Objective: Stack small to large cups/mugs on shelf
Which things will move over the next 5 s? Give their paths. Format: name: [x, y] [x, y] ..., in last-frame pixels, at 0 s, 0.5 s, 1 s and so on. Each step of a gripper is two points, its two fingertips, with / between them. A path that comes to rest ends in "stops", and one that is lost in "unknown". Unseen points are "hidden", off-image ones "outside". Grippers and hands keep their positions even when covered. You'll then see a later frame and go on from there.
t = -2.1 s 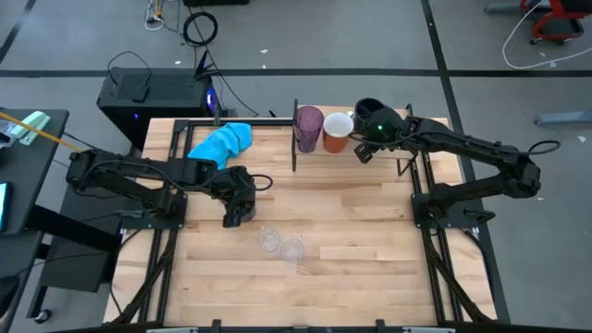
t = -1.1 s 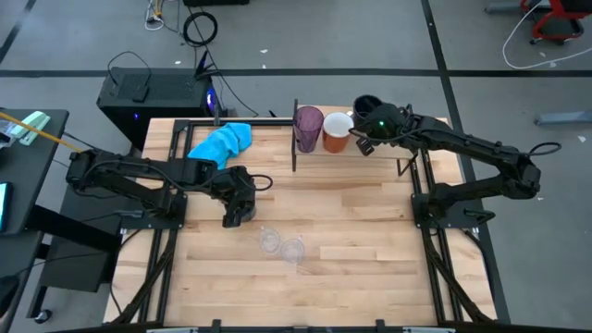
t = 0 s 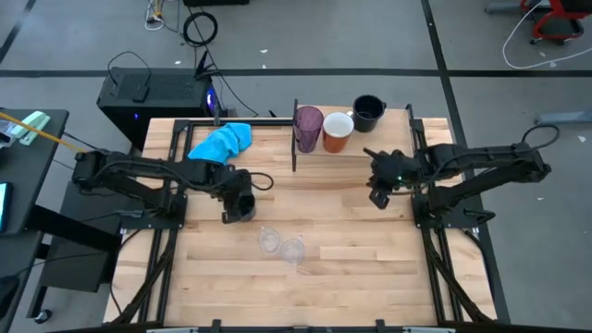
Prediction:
dark mug: [242, 205] [242, 202] [261, 199] [265, 199] [265, 199] [268, 202] [272, 206] [273, 206] [273, 206] [277, 205] [289, 202]
robot's left gripper: [240, 197]/[241, 203] [254, 200]/[255, 204] [273, 198]/[273, 202] [274, 197]/[274, 199] [259, 176]/[259, 178] [262, 180]/[262, 181] [282, 189]/[282, 190] [278, 184]/[278, 185] [274, 206]/[274, 206] [289, 198]/[289, 199] [301, 200]/[301, 200]
robot's right gripper: [367, 184]/[370, 180] [363, 187]/[366, 182] [361, 185]/[364, 180] [360, 184]/[362, 179] [356, 185]/[359, 180] [355, 186]/[358, 181] [354, 185]/[356, 180] [353, 185]/[355, 180] [351, 184]/[353, 179] [350, 184]/[352, 179] [341, 189]/[344, 184]

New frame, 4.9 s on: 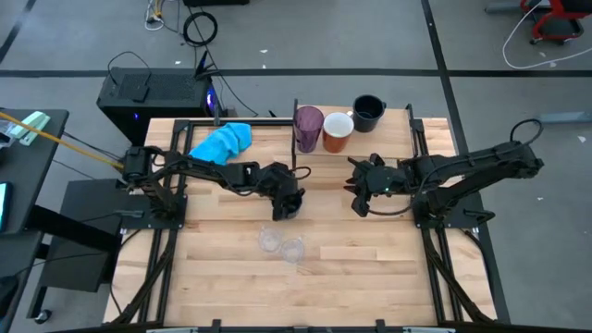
dark mug: [288, 202] [291, 202] [291, 202] [291, 202] [290, 203] [289, 198] [300, 199] [325, 201] [346, 179] [367, 158] [371, 143]
robot's left gripper: [298, 199]/[298, 200] [294, 201]/[294, 201] [277, 203]/[277, 204] [275, 204]/[274, 205] [272, 205]/[272, 205] stops
robot's right gripper: [345, 187]/[347, 182] [327, 200]/[329, 194] [313, 198]/[316, 187] [307, 194]/[308, 183] [304, 199]/[303, 189] [306, 198]/[306, 195] [317, 199]/[317, 196] [343, 201]/[343, 198] [368, 187]/[369, 184] [384, 166]/[385, 163] [388, 152]/[390, 149]

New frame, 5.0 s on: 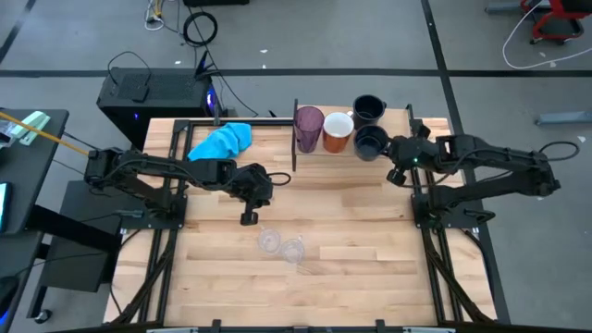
robot's right gripper: [388, 152]/[390, 149] [386, 149]/[388, 145] [385, 146]/[389, 140] [387, 142]/[391, 136] [385, 141]/[390, 135] [382, 140]/[387, 135] [383, 141]/[387, 136] [383, 144]/[387, 138] [383, 143]/[388, 138] [383, 142]/[387, 136] [378, 154]/[382, 148]

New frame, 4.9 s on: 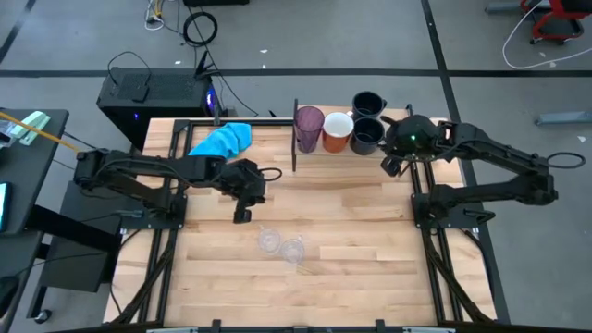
small clear plastic cup: [292, 251] [292, 251] [292, 251] [292, 251] [292, 251] [293, 250] [297, 245] [311, 230] [335, 200] [360, 156] [378, 124]
robot's left gripper: [264, 201]/[264, 203] [258, 212]/[258, 213] stops
robot's right gripper: [380, 149]/[384, 143] [351, 187]/[353, 180] [323, 231]/[322, 223] [305, 258]/[302, 248] [299, 265]/[294, 255] [301, 264]/[297, 255] [304, 253]/[304, 251] [320, 243]/[320, 243] [340, 211]/[340, 211] [366, 168]/[366, 168] [382, 131]/[382, 131]

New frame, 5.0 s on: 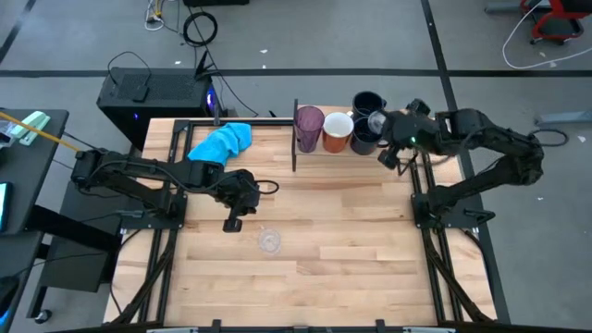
small clear plastic cup: [378, 124] [393, 105] [393, 108] [393, 112] [393, 115] [394, 117] stops
robot's left gripper: [255, 211]/[255, 213] [255, 212]/[255, 213] [255, 212]/[255, 213] [255, 211]/[255, 213] [255, 212]/[255, 213] [255, 212]/[254, 213] [255, 212]/[254, 213] [255, 212]/[254, 213] [254, 212]/[254, 213] [249, 221]/[249, 224] [253, 232]/[252, 235]
robot's right gripper: [382, 131]/[382, 131] [398, 116]/[398, 116] [394, 118]/[394, 117] [393, 124]/[393, 123] [394, 124]/[396, 120] [406, 120]/[412, 112] [414, 121]/[418, 113] [411, 115]/[417, 108] [410, 111]/[415, 105] [385, 132]/[390, 126] [347, 184]/[348, 176]

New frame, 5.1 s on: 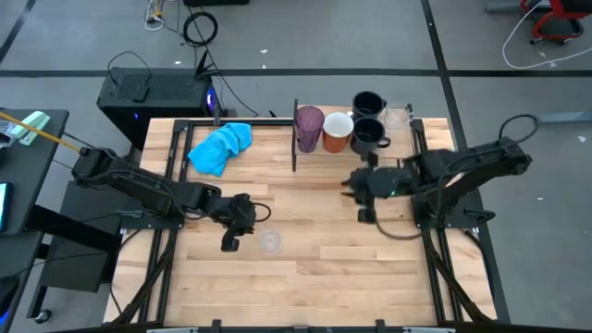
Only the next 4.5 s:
small clear plastic cup: [269, 240] [276, 243] [281, 245] [285, 246] [288, 247] [290, 248] [291, 247] [293, 245] [307, 229] [339, 191]
robot's left gripper: [253, 231]/[253, 234] [267, 228]/[267, 229] [281, 230]/[281, 231] [286, 233]/[285, 234] [276, 230]/[276, 232] [274, 227]/[274, 228] [270, 228]/[270, 228] [270, 228]/[270, 228] [265, 225]/[264, 226] [263, 224]/[263, 225]
robot's right gripper: [342, 193]/[343, 184] [322, 210]/[322, 202] [307, 228]/[306, 220] [300, 236]/[298, 228] [298, 249]/[295, 241] [293, 261]/[289, 254] [293, 259]/[289, 253] [293, 253]/[293, 253] [315, 238]/[315, 238] [345, 199]/[345, 198]

